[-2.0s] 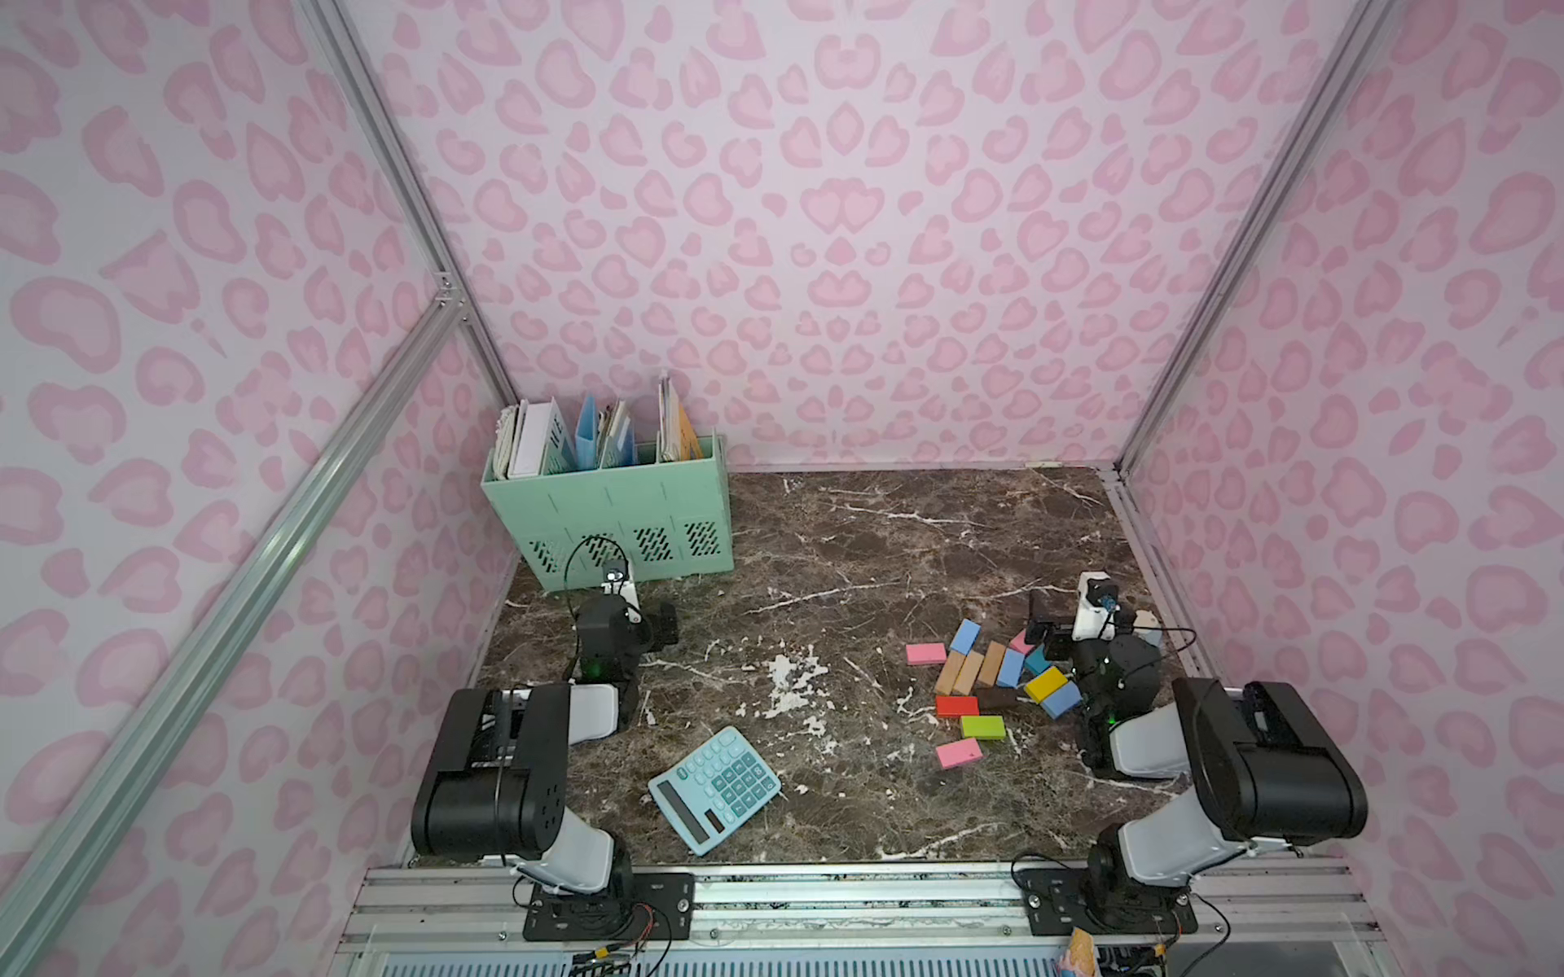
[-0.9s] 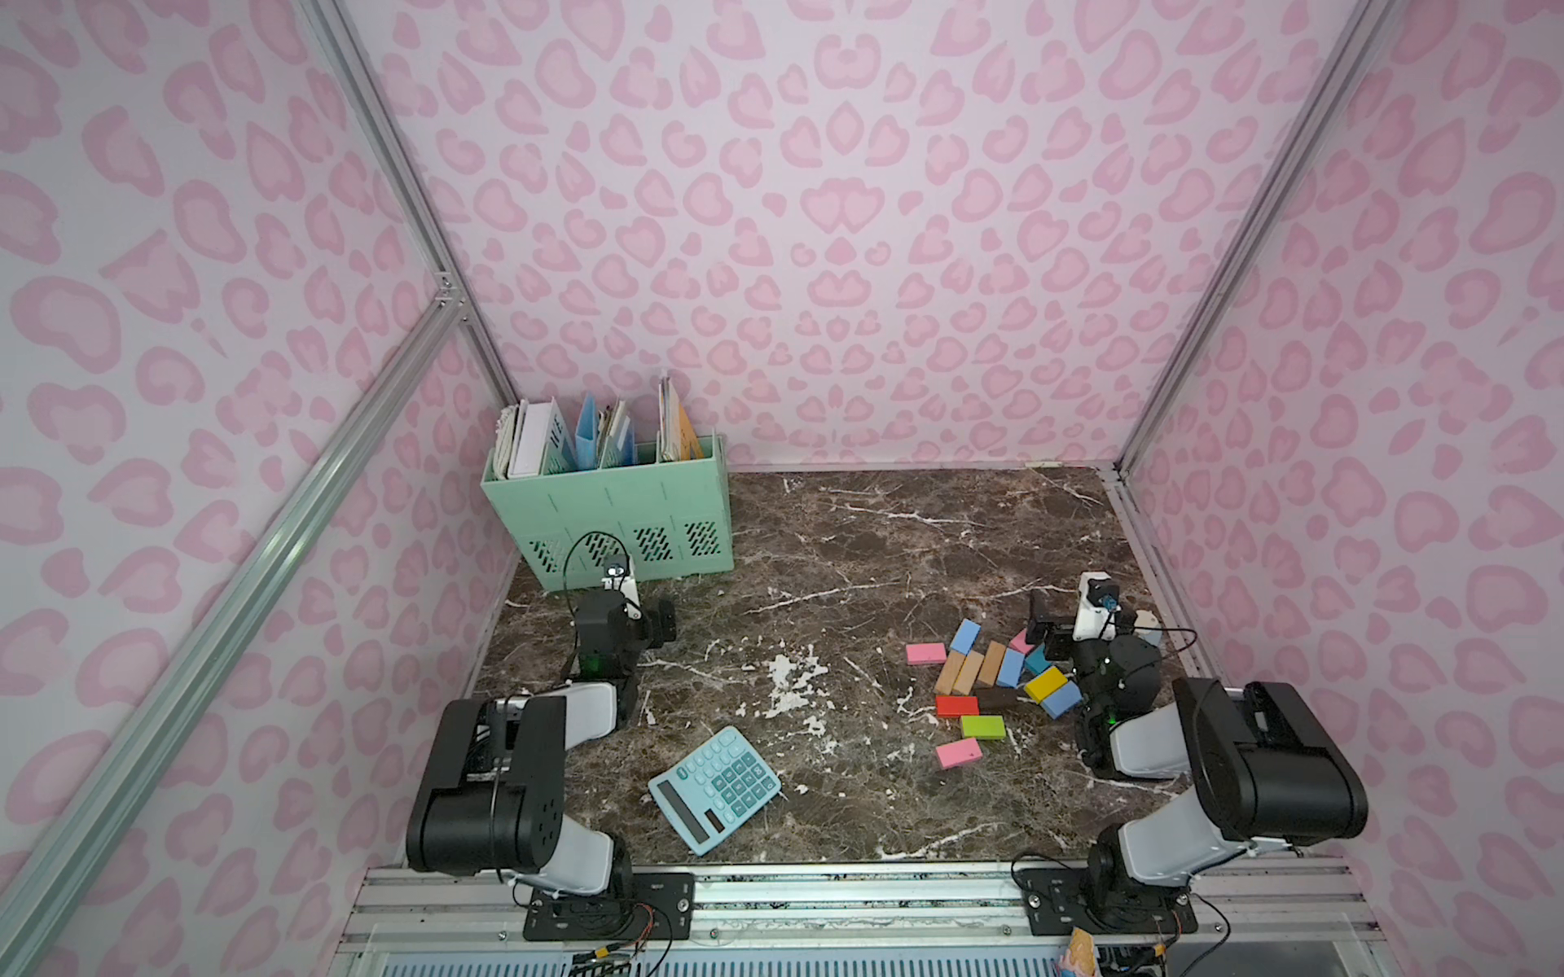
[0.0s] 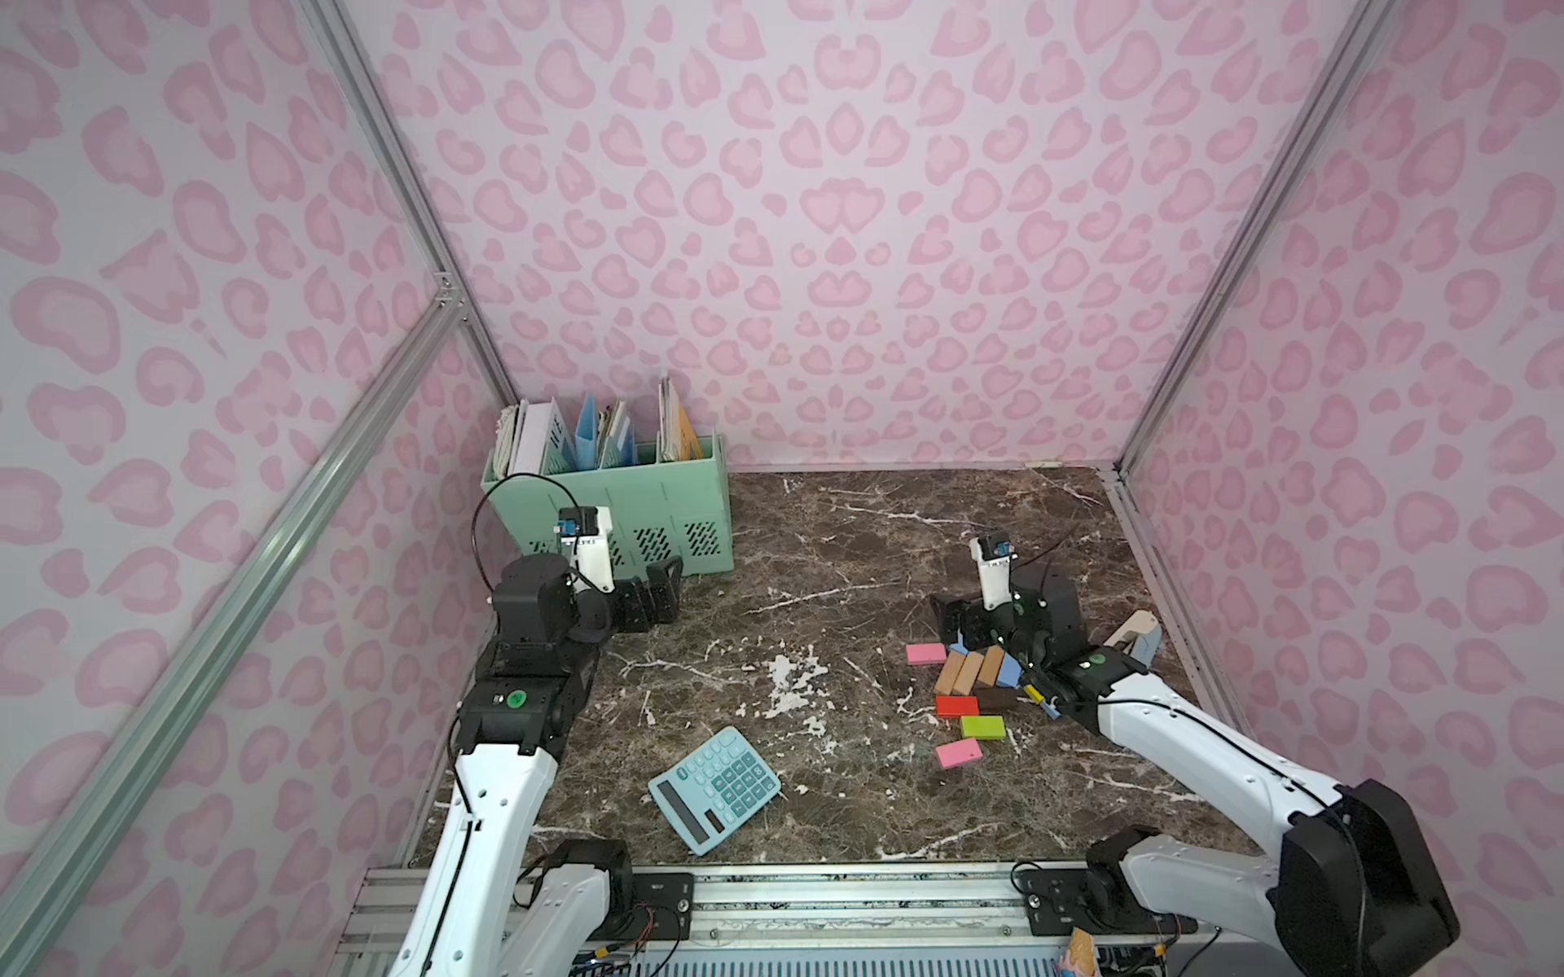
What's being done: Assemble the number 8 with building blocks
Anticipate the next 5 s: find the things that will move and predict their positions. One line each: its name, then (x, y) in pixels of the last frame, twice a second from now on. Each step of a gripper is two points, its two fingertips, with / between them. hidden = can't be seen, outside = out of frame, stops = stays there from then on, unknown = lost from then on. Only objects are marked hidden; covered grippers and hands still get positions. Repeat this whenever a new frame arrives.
robot's left gripper: (616, 563)/(681, 561) (640, 597)/(698, 595) (642, 612)/(700, 609) (644, 615)/(700, 610) (644, 615)/(700, 610) (641, 618)/(696, 612) stops
robot's right gripper: (933, 595)/(989, 584) (899, 624)/(954, 618) (888, 639)/(943, 635) (894, 652)/(944, 649) (900, 654)/(934, 653) (838, 641)/(874, 637) (780, 638)/(815, 633) stops

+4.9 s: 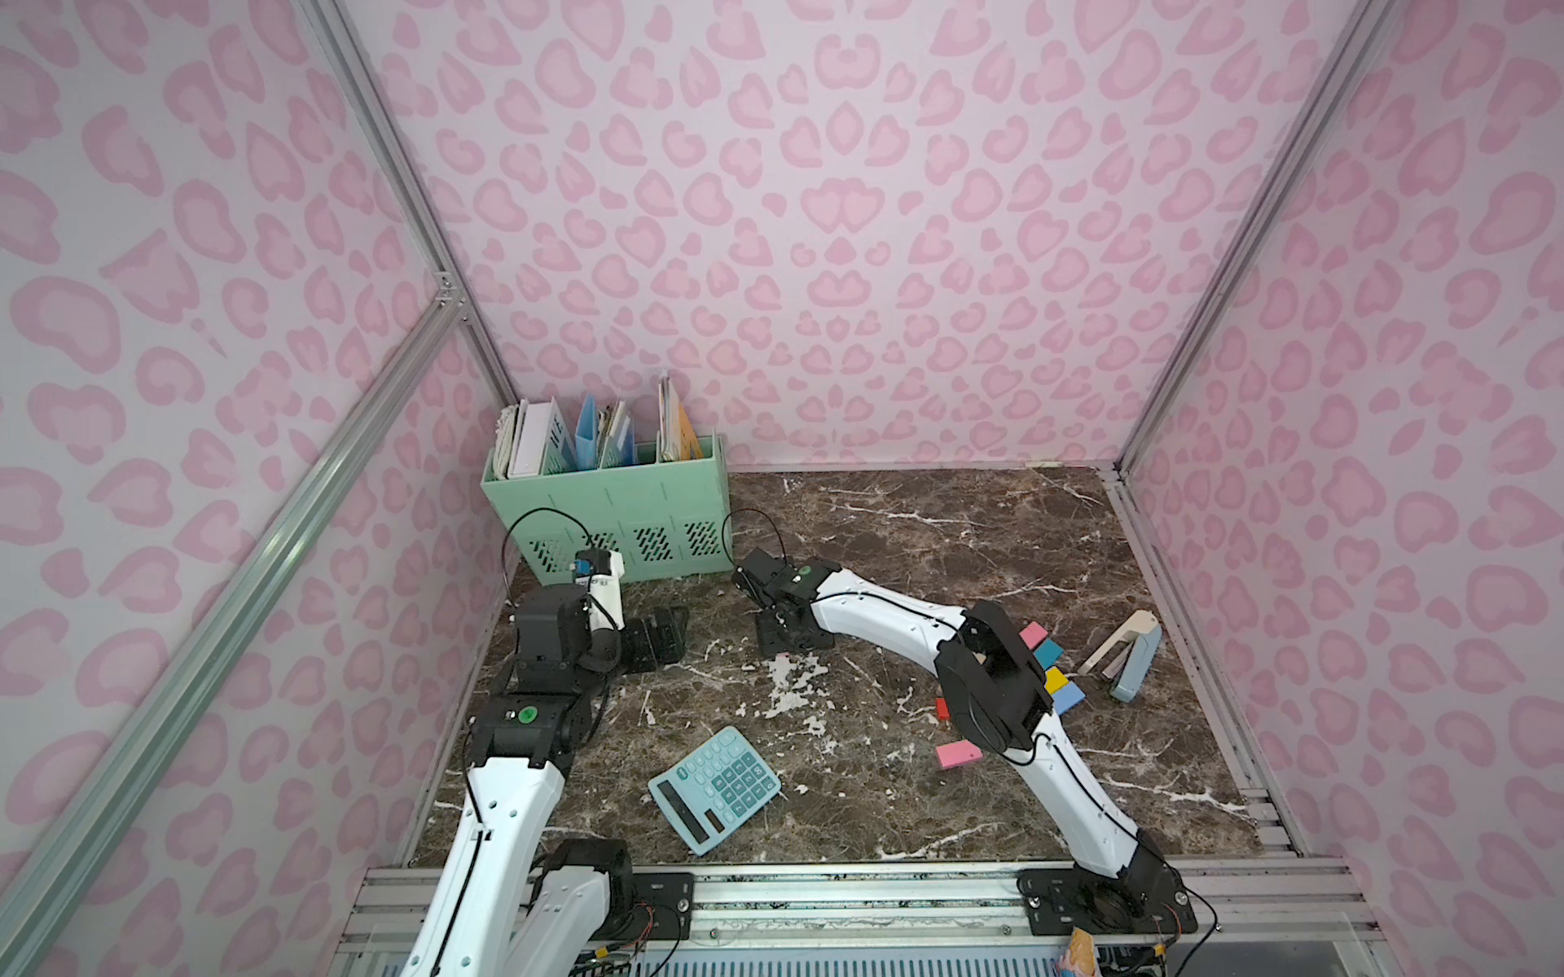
light blue block: hidden hidden hidden (965, 637) (965, 637) (964, 639) (939, 638) hidden hidden (809, 687) (809, 690)
robot's left gripper: (630, 617)/(687, 611) (629, 617)/(687, 611) (630, 618)/(688, 611) (630, 618)/(689, 612) (631, 620)/(690, 613) (632, 620)/(691, 613) (632, 619)/(691, 612) (631, 619)/(690, 612) (630, 619)/(689, 612) (631, 620)/(689, 612) (682, 646)/(739, 639)
robot's right gripper: (771, 642)/(810, 638) (779, 637)/(814, 636) (779, 631)/(826, 630) (856, 603)/(908, 609) (936, 618)/(976, 629) (945, 626)/(976, 637) (944, 632)/(959, 637) (839, 640)/(856, 641) (792, 666)/(810, 665) (780, 665)/(816, 665) (876, 632)/(922, 638)

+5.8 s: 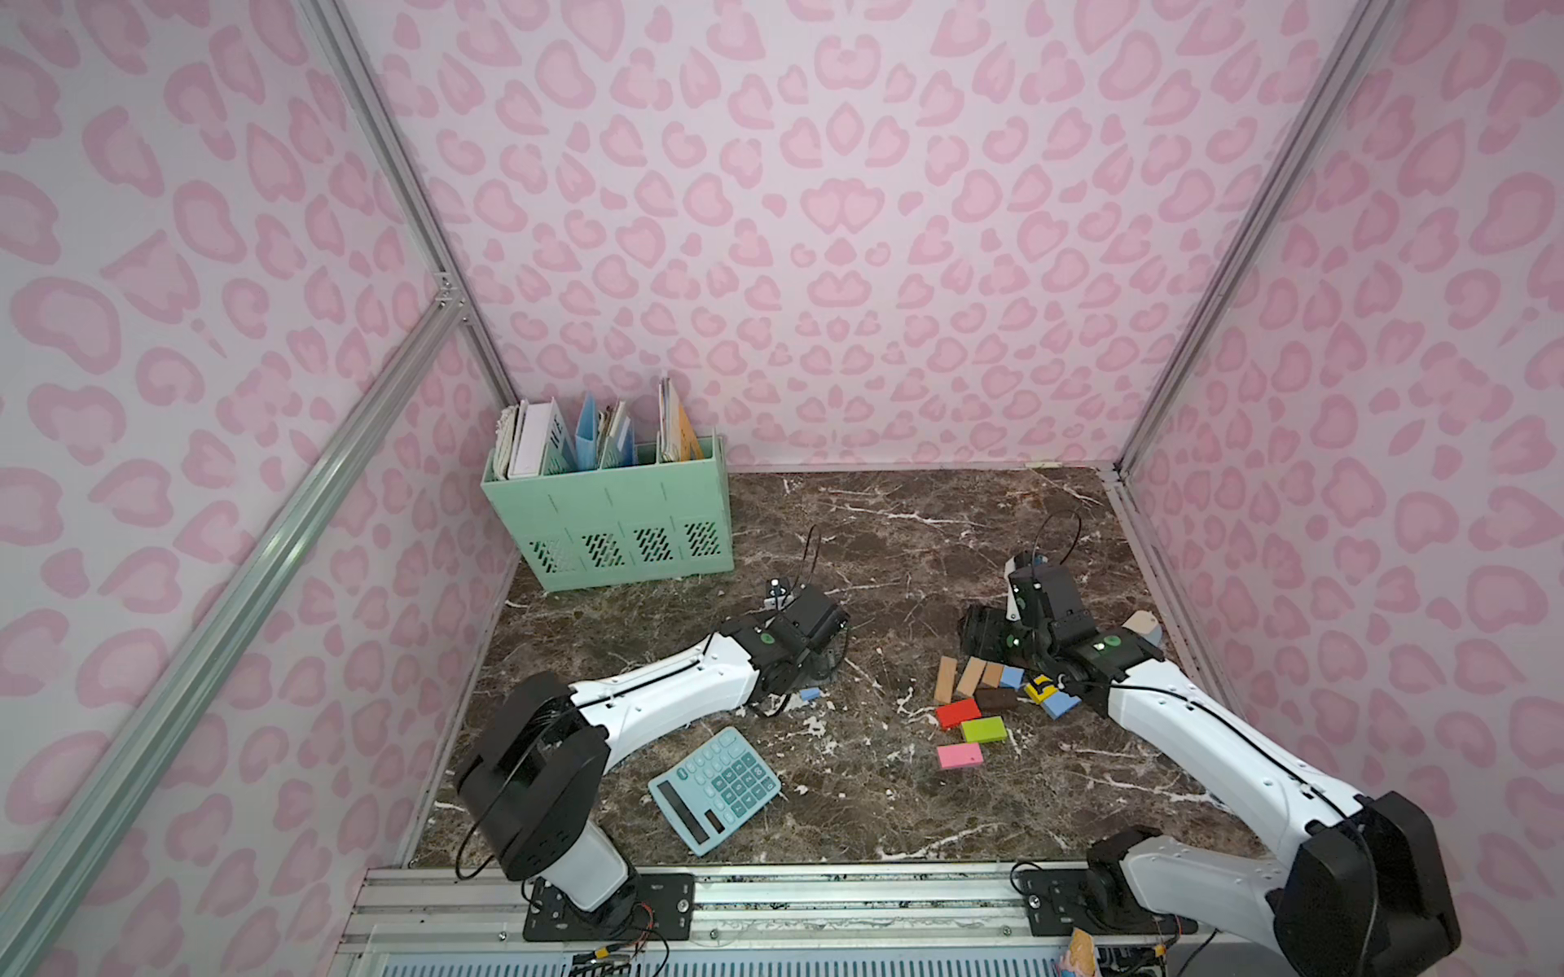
light blue block: (809, 694) (809, 694) hidden hidden hidden hidden hidden (782, 667) stops
robot's left gripper: (773, 666)/(822, 659) (787, 675)/(823, 668) (796, 680)/(815, 677) (780, 678)/(798, 675) (776, 673)/(794, 671) (775, 668)/(792, 666) (768, 666)/(796, 662) (749, 639)/(800, 633) (707, 622)/(774, 620) (684, 623)/(754, 629) (678, 625)/(748, 632)
robot's right gripper: (960, 622)/(1006, 635) (957, 625)/(1002, 636) (964, 635)/(1009, 647) (963, 641)/(1007, 653) (963, 642)/(1007, 654) (963, 642)/(1007, 655) (963, 639)/(1006, 652) (977, 621)/(1023, 637) (1003, 620)/(1044, 639) (1003, 628)/(1035, 645) (1010, 628)/(1026, 637)

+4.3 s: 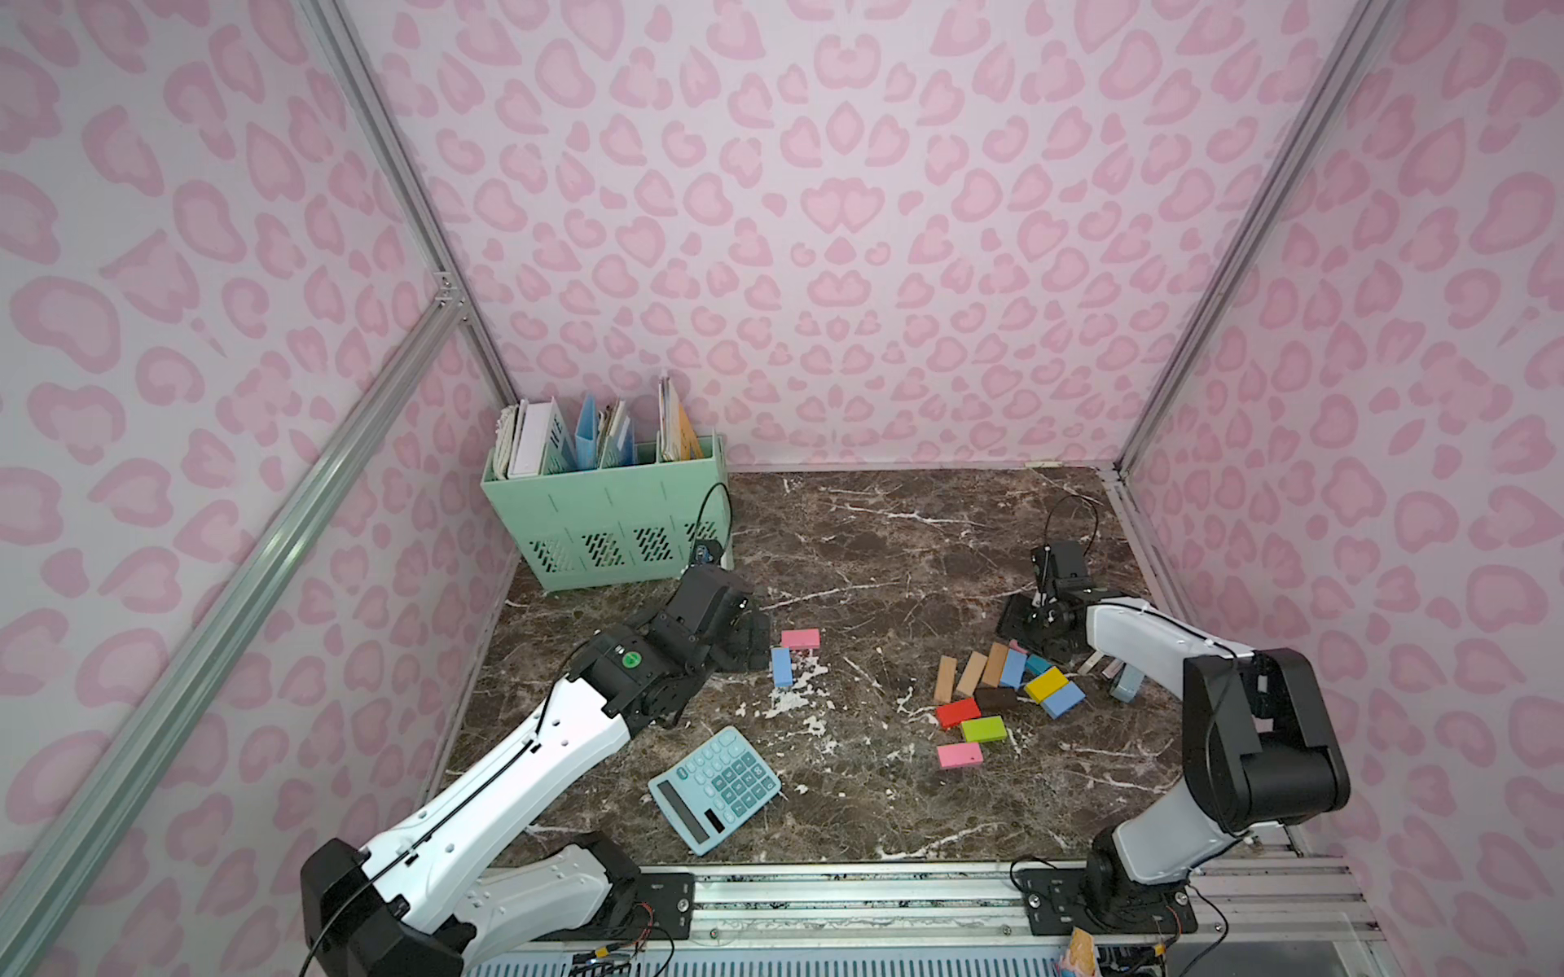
pink block: (1026, 637) hidden hidden hidden hidden hidden hidden hidden (821, 664) (821, 664) hidden
robot's left gripper: (689, 622)/(759, 625) (680, 624)/(751, 631) (676, 626)/(746, 633) (659, 624)/(730, 626) (655, 631)/(724, 633) stops
robot's right gripper: (1002, 625)/(1034, 643) (1007, 632)/(1030, 645) (1007, 625)/(1021, 632) (897, 628)/(913, 630) (827, 669)/(844, 669) (800, 673)/(816, 672) (804, 667)/(821, 668) (812, 667)/(835, 667) (804, 658)/(838, 659) stops

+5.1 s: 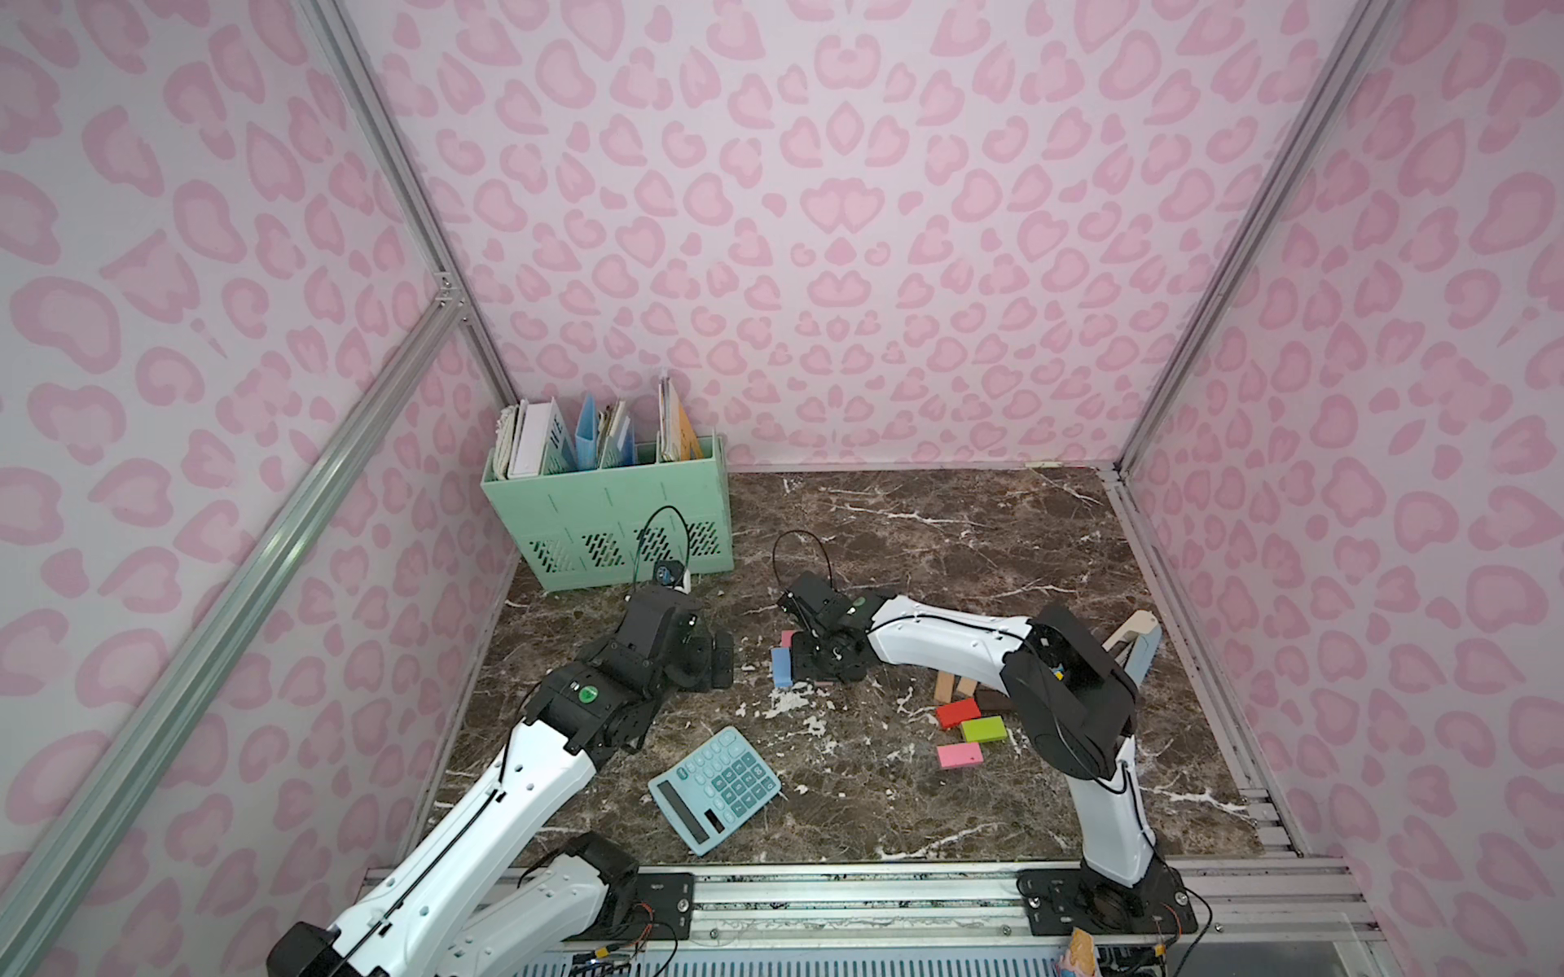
light blue block: hidden hidden (1012, 667) (1012, 669) (1012, 672) hidden hidden hidden hidden hidden (811, 709)
robot's right gripper: (797, 664)/(831, 666) (805, 643)/(841, 646) (920, 647)/(962, 658) (999, 658)/(1033, 672) (1002, 661)/(1028, 671) (1011, 667)/(1032, 676) (1011, 671)/(1024, 677) (902, 653)/(919, 651) (820, 722)/(834, 711) (805, 731)/(830, 710) (829, 726)/(855, 708)

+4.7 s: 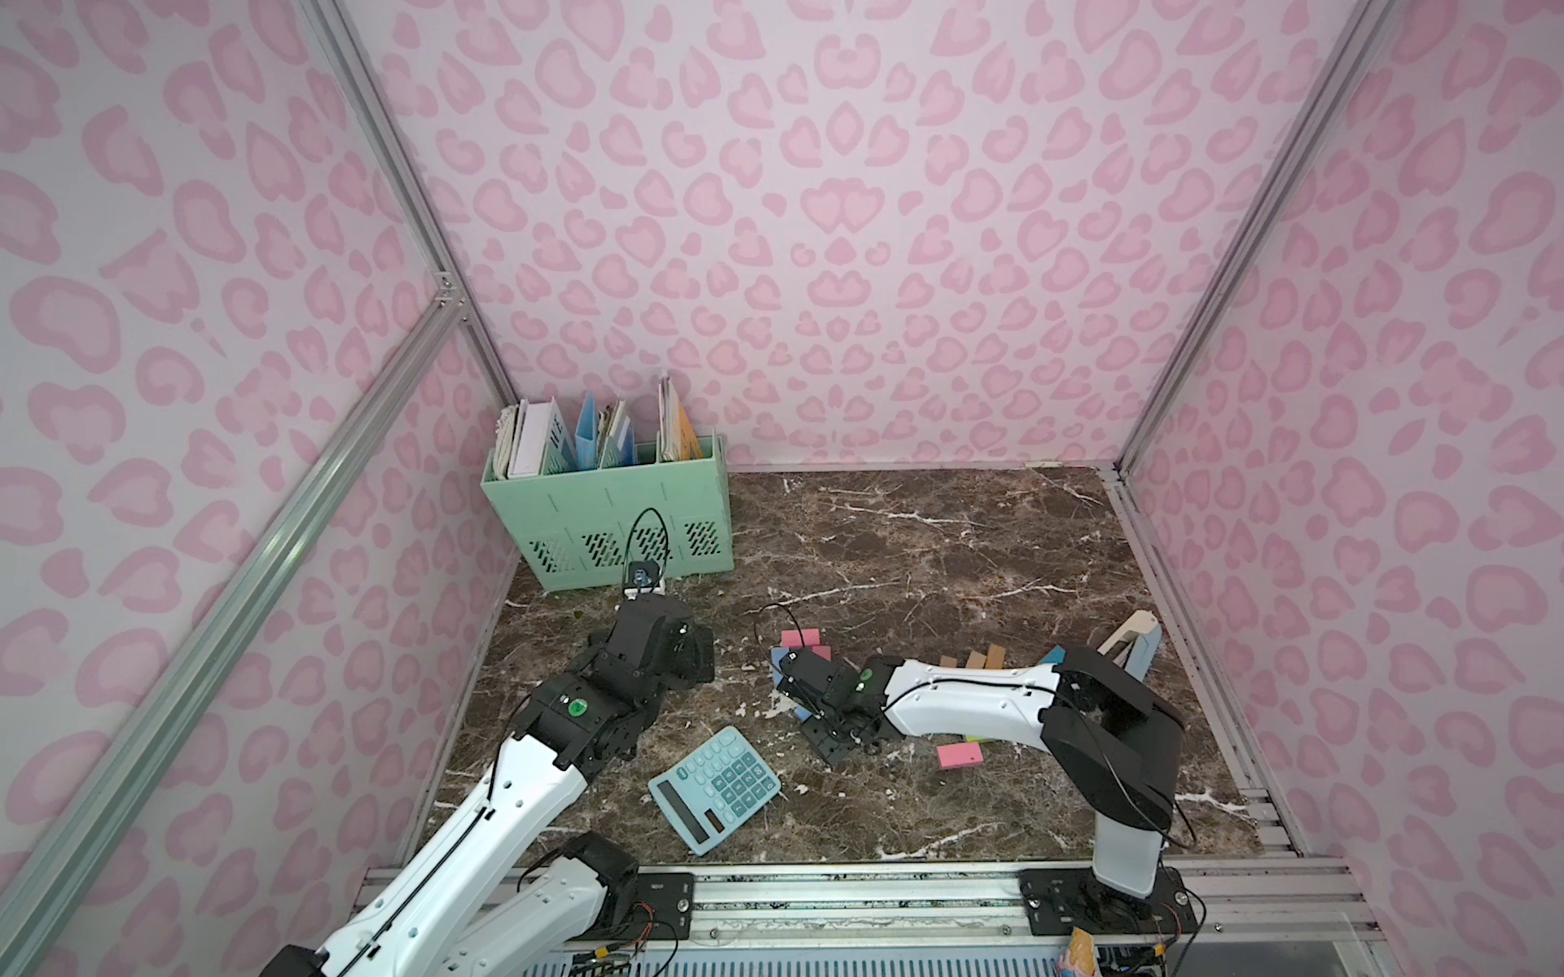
robot's right gripper: (817, 737)/(843, 715) (831, 724)/(859, 707) (794, 721)/(842, 700) (797, 715)/(835, 705) (794, 712)/(829, 707) (786, 709)/(822, 707) stops

